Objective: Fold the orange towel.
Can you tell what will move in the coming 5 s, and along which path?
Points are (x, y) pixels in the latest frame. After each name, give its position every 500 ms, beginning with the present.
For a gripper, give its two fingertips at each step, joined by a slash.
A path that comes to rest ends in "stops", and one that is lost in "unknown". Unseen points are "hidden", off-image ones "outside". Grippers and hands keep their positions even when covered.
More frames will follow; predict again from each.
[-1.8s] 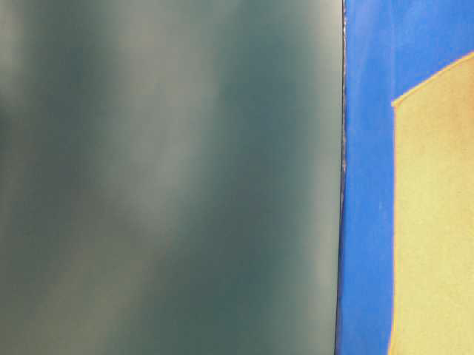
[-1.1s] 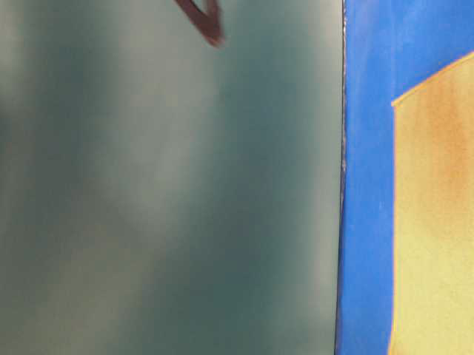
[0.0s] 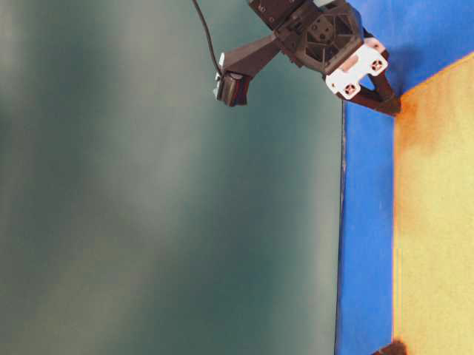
orange towel: (437, 218) (430, 213) (427, 207) (441, 197) (456, 187) (461, 192) (462, 194) (462, 194) (462, 196) (464, 204) (462, 203)
right gripper: (396, 114)/(399, 109) (369, 112)/(372, 108) (354, 104)/(357, 100) (390, 73)/(393, 69) (427, 42)/(430, 37) outside outside outside (421, 71)/(427, 64) (470, 64)/(473, 58) (464, 67)/(467, 63)
left gripper: (398, 342)/(403, 345) (367, 333)/(372, 336) (343, 325)/(347, 328) outside outside outside outside outside outside outside outside

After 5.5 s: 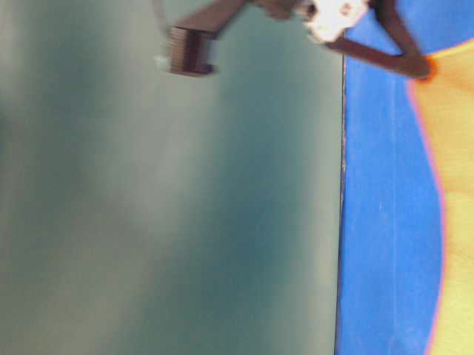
orange towel: (452, 191) (374, 192) (364, 207) (366, 181) (370, 123) (367, 55) (367, 15) (418, 55) (423, 85) (424, 90) (429, 113)
right gripper: (425, 77)/(429, 72) (277, 62)/(280, 58) (267, 79)/(271, 74) (255, 102)/(259, 98) (247, 122)/(250, 118) (256, 101)/(258, 97) outside (304, 126)/(307, 121) (326, 149)/(329, 144) (333, 154)/(336, 149) (305, 140)/(309, 135)
left gripper: outside outside outside (279, 250)/(287, 254) (294, 97)/(303, 103) (291, 1)/(300, 6) outside (430, 4)/(438, 9) (462, 91)/(467, 95) (473, 102)/(473, 108) (345, 163)/(356, 172)

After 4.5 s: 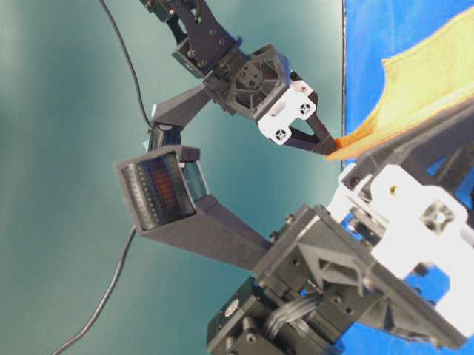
orange towel: (424, 90) (429, 113) (431, 122) (431, 122) (431, 122) (431, 122) (432, 121) (432, 123) (427, 123) (411, 118) (415, 114)
right gripper: (333, 154)/(336, 149) (304, 139)/(308, 135) (261, 76)/(268, 70) (245, 19)/(252, 14) (245, 17)/(251, 13) (288, 42)/(294, 37) (365, 71)/(370, 65) (394, 82)/(398, 78) (379, 83)/(382, 78) (337, 82)/(341, 78) (354, 57)/(358, 52)
left gripper: (473, 102)/(473, 108) (341, 165)/(352, 174) (241, 248)/(252, 256) (210, 312)/(219, 319) (213, 289)/(223, 294) (268, 232)/(277, 237) (357, 185)/(365, 189) (390, 170)/(396, 173) (380, 172)/(385, 175) (347, 169)/(352, 172) (367, 172)/(374, 176)

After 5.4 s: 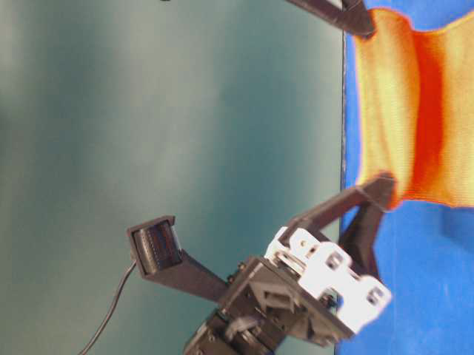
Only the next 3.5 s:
orange towel: (418, 111) (446, 104) (452, 105) stops
right gripper: (368, 36)/(372, 32) (442, 18)/(446, 13) (468, 16)/(470, 12) (430, 16)/(438, 7) (387, 16)/(400, 4) outside outside outside
left gripper: (384, 175)/(391, 179) (462, 181)/(470, 186) (466, 191)/(473, 196) (431, 201)/(456, 209) (365, 226)/(403, 240) (229, 305)/(243, 331) outside outside

